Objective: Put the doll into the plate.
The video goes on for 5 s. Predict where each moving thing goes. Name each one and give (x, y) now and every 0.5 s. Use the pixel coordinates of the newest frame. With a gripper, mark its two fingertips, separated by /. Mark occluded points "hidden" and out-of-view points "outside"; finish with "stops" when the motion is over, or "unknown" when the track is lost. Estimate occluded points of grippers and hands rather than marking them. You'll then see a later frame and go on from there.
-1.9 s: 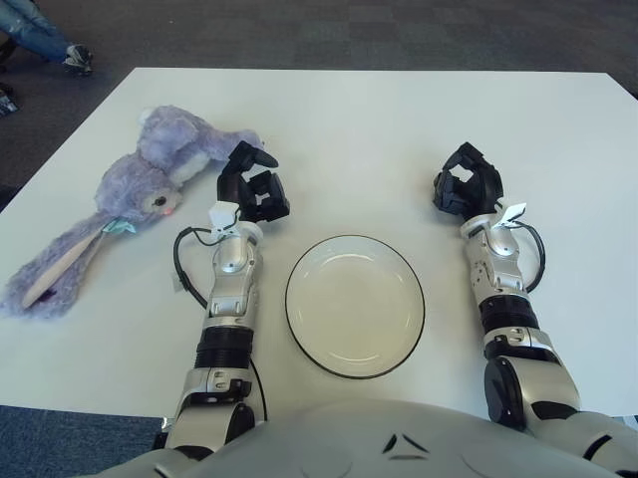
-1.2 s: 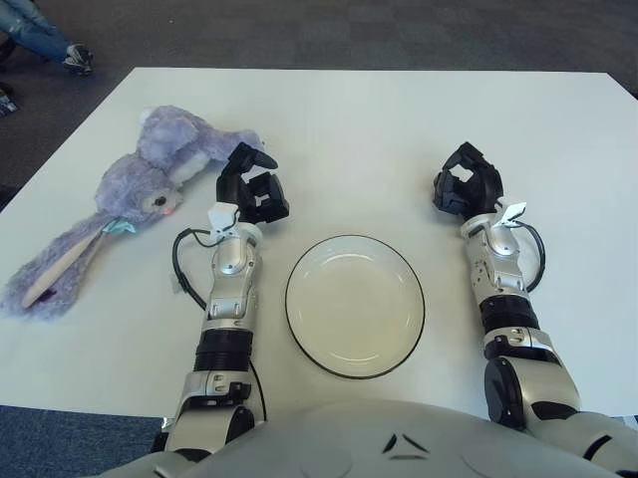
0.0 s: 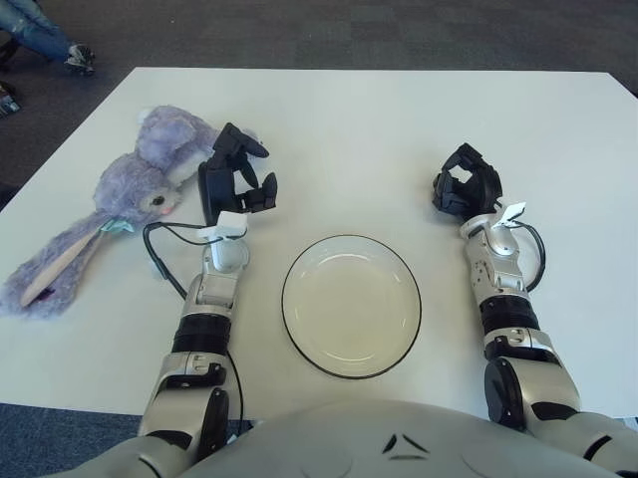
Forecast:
left gripper: (272, 173)/(268, 154) (260, 181)/(253, 161) (237, 179)/(223, 155) (222, 178)/(193, 140) (205, 175)/(160, 112) (192, 175)/(136, 99) (184, 177)/(123, 102) (185, 182)/(123, 107) (191, 189)/(141, 123) (195, 193)/(150, 130) (195, 185)/(144, 127)

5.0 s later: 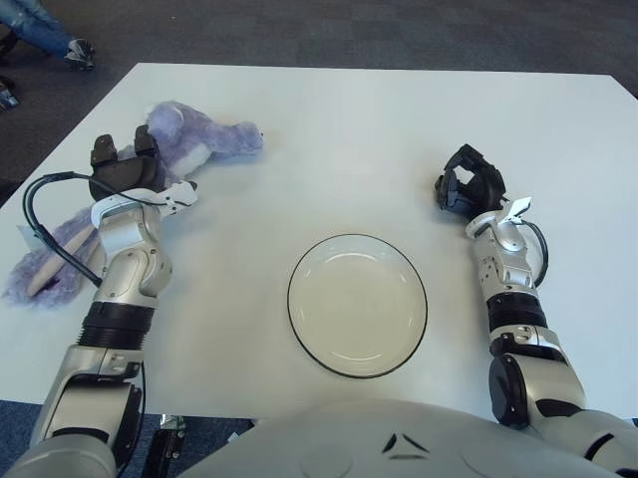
purple plush rabbit: (137, 188) (134, 185) (133, 183) (133, 182) (133, 182) (135, 184) (140, 186) (147, 187) (158, 184) (183, 183) (196, 184)
left gripper: (195, 185)/(145, 127) (191, 184)/(130, 126) (187, 183)/(125, 125) (183, 183)/(127, 132) (178, 185)/(129, 137) (179, 184)/(131, 137) (185, 182)/(139, 136) (192, 180)/(153, 136) (202, 178)/(171, 139) (223, 181)/(199, 142) (232, 185)/(213, 145)

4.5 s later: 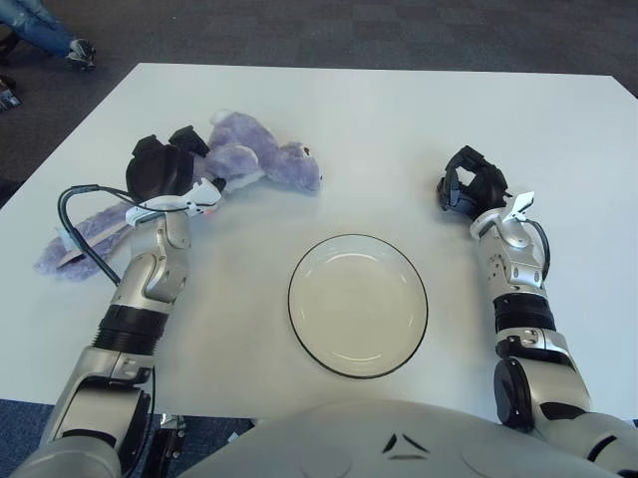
purple plush rabbit: (183, 183) (196, 184) (208, 185) (212, 185) (209, 184) (208, 184) (208, 184) (208, 184) (209, 184) (213, 180) (217, 175)
left gripper: (223, 181)/(199, 142) (232, 185)/(213, 145) (242, 188)/(227, 148) (246, 190)/(229, 144) (246, 192)/(224, 135) (245, 197)/(221, 132) (243, 204)/(219, 133) (241, 210)/(218, 136) (244, 216)/(222, 143) (248, 212)/(228, 139) (250, 208)/(231, 135)

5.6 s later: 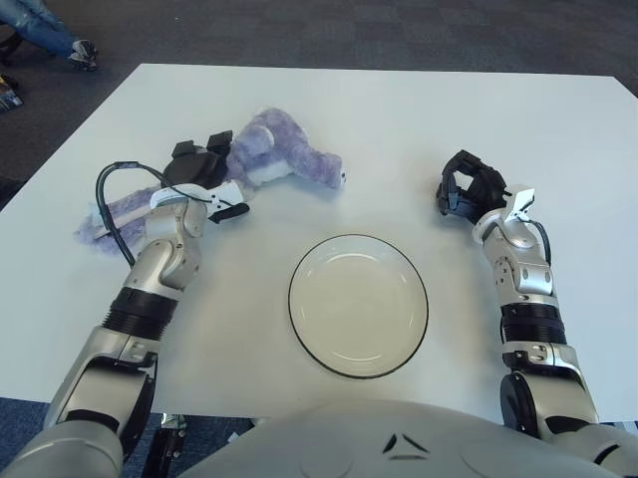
purple plush rabbit: (218, 172) (219, 170) (219, 169) (220, 170) (222, 171) (225, 172) (233, 173) (242, 165) (257, 154) (273, 153) (289, 174)
left gripper: (249, 207)/(231, 134) (249, 201)/(228, 135) (248, 197)/(229, 135) (248, 195)/(231, 136) (250, 193)/(234, 138) (253, 193)/(237, 140) (256, 195)/(242, 143) (259, 190)/(246, 135) (267, 180)/(254, 121) (278, 181)/(268, 117) (286, 195)/(283, 132)

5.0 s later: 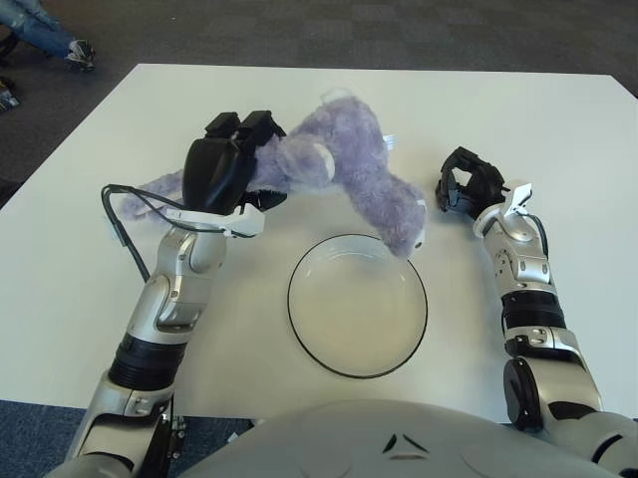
purple plush rabbit: (289, 174) (307, 201) (323, 226) (338, 251) (349, 266) (353, 267) (355, 267) (358, 266) (363, 264) (367, 263) (372, 260)
left gripper: (286, 195)/(283, 132) (296, 216)/(301, 154) (301, 240)/(312, 175) (307, 264)/(323, 196) (311, 278)/(330, 209) (314, 279)/(332, 210) (316, 280)/(335, 210) (318, 280)/(338, 209) (321, 280)/(340, 206) (323, 280)/(343, 204) (329, 282)/(345, 197)

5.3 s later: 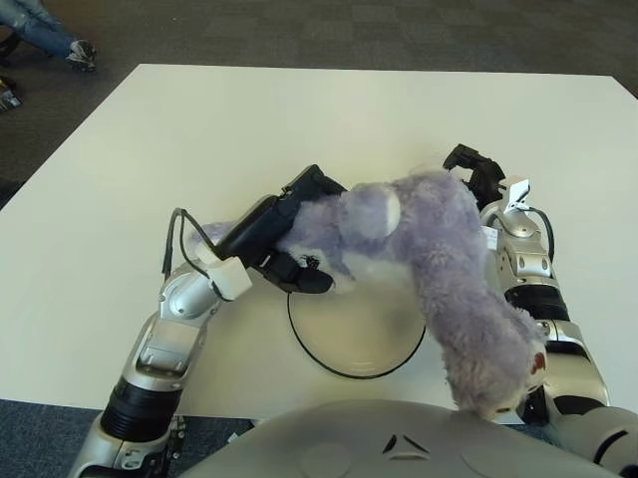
purple plush rabbit: (376, 259) (367, 286) stops
left gripper: (332, 284)/(347, 192) (329, 283)/(356, 199) (328, 289)/(358, 202) (327, 291)/(358, 200) (322, 270)/(347, 174) (307, 235)/(326, 142) (289, 216)/(313, 135) (257, 182)/(277, 118) (244, 151)/(263, 106) (246, 136)/(261, 111) (250, 127)/(261, 116)

